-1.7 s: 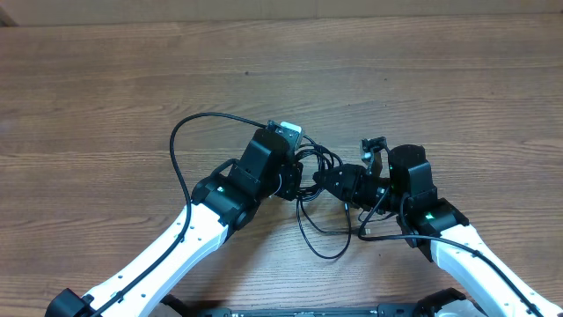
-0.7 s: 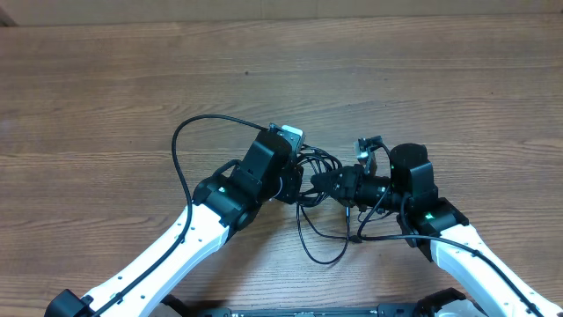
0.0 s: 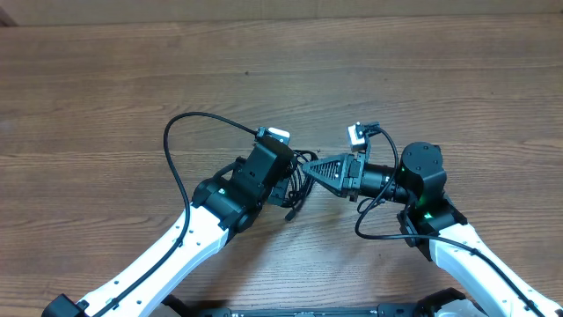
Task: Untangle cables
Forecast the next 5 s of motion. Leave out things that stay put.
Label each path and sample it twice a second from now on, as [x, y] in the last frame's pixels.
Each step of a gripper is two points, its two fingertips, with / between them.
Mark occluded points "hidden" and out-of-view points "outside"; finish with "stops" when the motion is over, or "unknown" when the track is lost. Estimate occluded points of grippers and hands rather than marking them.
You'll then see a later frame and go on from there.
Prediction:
black cable bundle: [297, 180] [295, 171] [294, 165] [293, 162] [296, 164] [298, 166] [299, 166] [301, 165] [305, 164] [302, 169] [299, 174]
robot's left gripper: [268, 167]/[269, 167] [262, 163]/[262, 163] [255, 161]/[255, 161] [256, 159]/[257, 159] [262, 163]/[263, 163] [268, 166]/[269, 166] [270, 167]/[271, 167] [275, 163]/[275, 163] [279, 164]/[279, 163] [279, 164]/[279, 164] [271, 171]/[271, 171]
robot's right gripper: [304, 167]/[304, 167] [328, 152]/[328, 152] [346, 158]/[347, 166] [315, 179]/[320, 187] [311, 167]/[318, 175] [318, 158]/[325, 164] [318, 156]/[326, 163] [318, 155]/[327, 162] [324, 155]/[326, 156] [321, 152]/[321, 152] [324, 133]/[324, 133]

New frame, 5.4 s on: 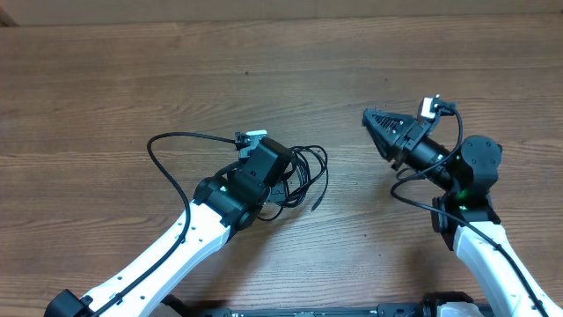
black cable bundle: [296, 179] [296, 175] [296, 173] [296, 172] [299, 171] [299, 169] [295, 166] [294, 164] [303, 179] [308, 174] [298, 173]
robot's left gripper: [265, 175]/[265, 175] [265, 170]/[265, 170] [265, 170]/[266, 170] [264, 167]/[265, 167] [273, 167]/[274, 166] [275, 167]/[275, 167] [261, 167]/[262, 167] [257, 169]/[258, 169] [256, 171]/[256, 171] [263, 157]/[264, 157] [281, 135]/[281, 135]
robot's right gripper: [365, 114]/[363, 119] [335, 156]/[343, 181] [317, 170]/[329, 191] [298, 178]/[315, 199] [314, 162]/[321, 172] [319, 168]/[319, 168] [299, 158]/[299, 158] [322, 137]/[322, 137] [378, 111]/[378, 111] [348, 149]/[348, 163] [313, 178]/[319, 190]

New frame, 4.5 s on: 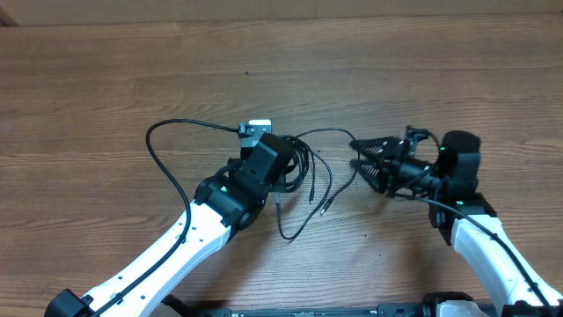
black cable bundle: [308, 174] [298, 173] [289, 173] [293, 194] [292, 197] [292, 196] [294, 196] [295, 193] [285, 179] [276, 165] [280, 163]
robot's left gripper: [263, 157]/[264, 157] [281, 135]/[281, 135] [265, 152]/[265, 152] [275, 169]/[276, 170] [275, 171]/[275, 171] [276, 167]/[276, 167] [281, 164]/[281, 165] [283, 180]/[283, 180] [259, 169]/[259, 169] [246, 148]/[246, 148] [251, 152]/[251, 152]
robot's right gripper: [348, 149]/[348, 163] [313, 178]/[319, 190] [317, 168]/[323, 179] [312, 165]/[318, 173] [308, 159]/[312, 167] [309, 160]/[311, 166] [309, 163]/[309, 163] [314, 145]/[314, 145] [316, 144]/[321, 161] [311, 153]/[315, 166] [308, 152]/[312, 159]

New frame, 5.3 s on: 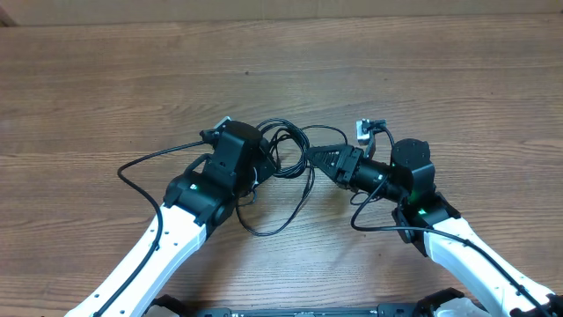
robot's left gripper: [265, 157]/[265, 157] [265, 155]/[265, 155] [265, 155]/[265, 155] [270, 154]/[270, 154] [265, 153]/[265, 152] [252, 152]/[252, 152] [259, 153]/[259, 153] [262, 153]/[262, 153] [275, 153]/[275, 153] [274, 151]/[274, 151] [271, 150]/[271, 150]
robot's right gripper: [307, 153]/[312, 157] [302, 159]/[304, 161] [303, 159]/[305, 160] [306, 157]/[306, 158] [303, 161]/[303, 161] [291, 169]/[292, 168] [300, 157]/[308, 158] [300, 159]/[306, 159] [301, 163]/[307, 163] stops

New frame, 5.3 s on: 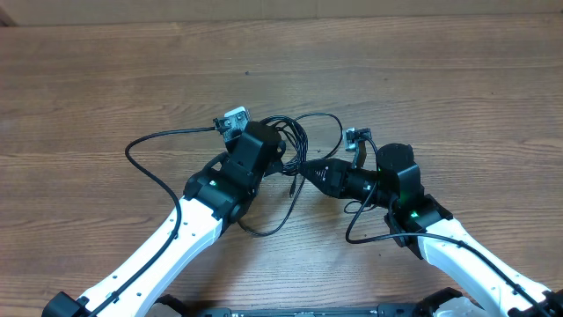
black cable bundle: [286, 160] [289, 160] [289, 160] [281, 157] [273, 153] [264, 165] [273, 167] [279, 164] [277, 159] [272, 158] [265, 162]
robot's left gripper: [260, 145]/[260, 145] [269, 146]/[269, 145] [267, 145]/[267, 145] [262, 143]/[262, 143] [244, 145]/[244, 144] [226, 156]/[227, 156] [245, 152]/[245, 152] [260, 150]/[260, 150] [259, 145]/[259, 145] [233, 139]/[233, 139] [236, 149]/[236, 149]
robot's right gripper: [301, 168]/[305, 168] [302, 167]/[304, 168] [302, 170]/[302, 170] [283, 194]/[283, 194] [291, 199]/[300, 199] [293, 172]/[311, 173] [284, 168]/[300, 166] [290, 171]/[291, 171] [284, 189]/[284, 189] [281, 214]/[281, 214] [271, 192]/[280, 190]

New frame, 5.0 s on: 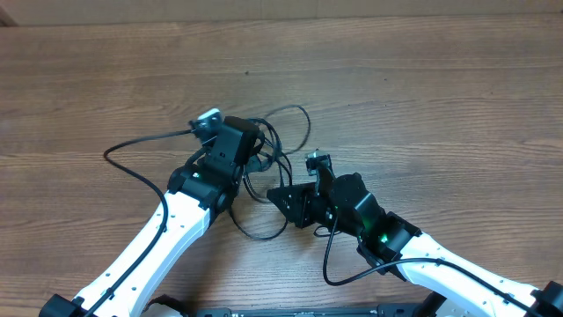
black cable bundle: [265, 162] [272, 176] [280, 173] [266, 158] [266, 160] [273, 165] [277, 168] [276, 167] [275, 163] [277, 165] [279, 169]
robot's left gripper: [236, 149]/[236, 149] [247, 156]/[248, 155] [261, 148]/[261, 148] [235, 140]/[236, 140] [236, 148]/[236, 148] [255, 152]/[255, 152] [256, 153]/[256, 153] [254, 151]/[254, 151] [250, 148]/[251, 148] [255, 154]/[256, 154] [256, 154]/[256, 154]
robot's right gripper: [271, 192]/[280, 190] [276, 178]/[297, 175] [283, 181]/[283, 181] [289, 205]/[294, 204] [265, 182]/[288, 177] [278, 175]/[286, 174] [282, 173]/[287, 173] [280, 179]/[281, 179] [275, 199]/[290, 197] [276, 174]/[291, 173] [284, 174]/[284, 174]

